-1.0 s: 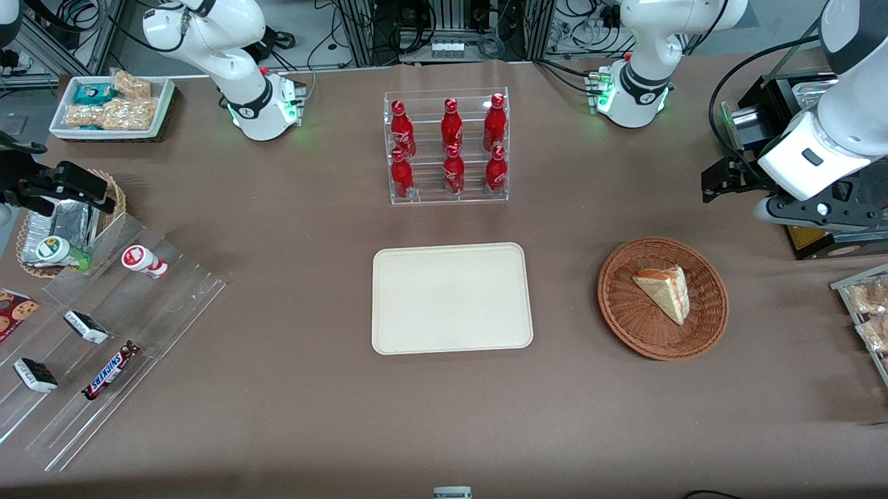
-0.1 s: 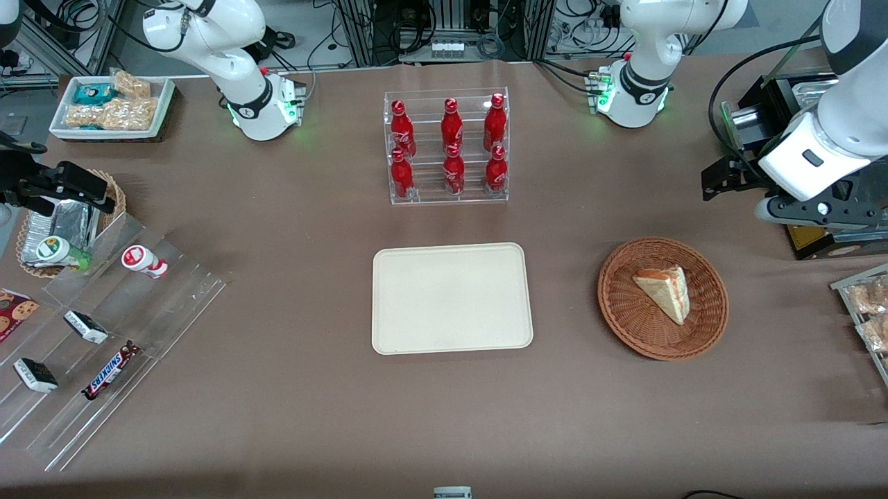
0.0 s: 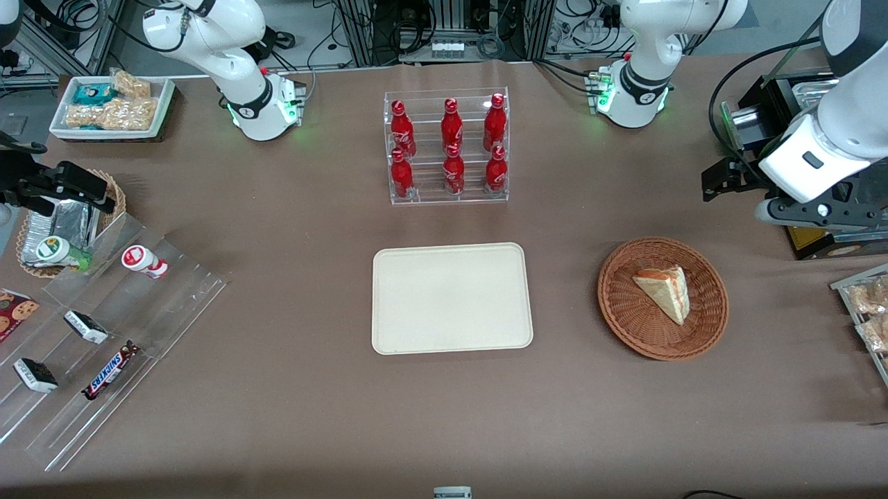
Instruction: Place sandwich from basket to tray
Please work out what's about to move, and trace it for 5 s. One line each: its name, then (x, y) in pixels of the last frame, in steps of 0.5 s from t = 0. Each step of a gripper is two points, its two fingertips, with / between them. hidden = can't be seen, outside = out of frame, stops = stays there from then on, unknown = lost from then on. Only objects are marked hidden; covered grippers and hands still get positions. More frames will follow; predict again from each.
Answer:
triangular sandwich: (666, 292) (666, 292) (666, 292) (666, 292) (664, 292) (636, 288) (553, 289) (483, 295) (457, 297) stops
gripper: (707, 197)/(764, 201) (698, 233)/(747, 233) (666, 272)/(704, 258) (672, 293)/(694, 266) (665, 294)/(678, 274) (645, 287)/(650, 281) (546, 269)/(552, 267) (475, 281)/(482, 280) (453, 286)/(460, 286) (438, 292)/(466, 289) (476, 267)/(520, 258)

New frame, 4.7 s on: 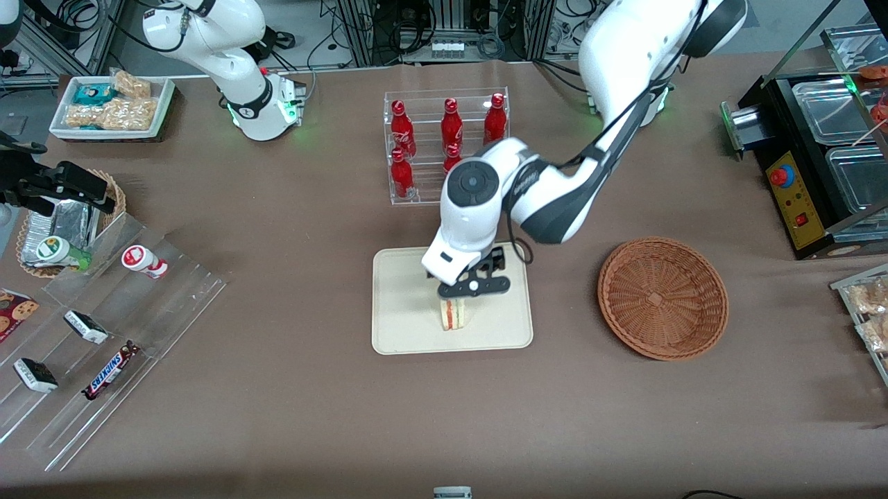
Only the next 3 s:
gripper: (443, 281)/(484, 276) (523, 280)/(569, 268) (597, 272)/(646, 264) (681, 227)/(734, 226) (755, 205)/(814, 212) stops

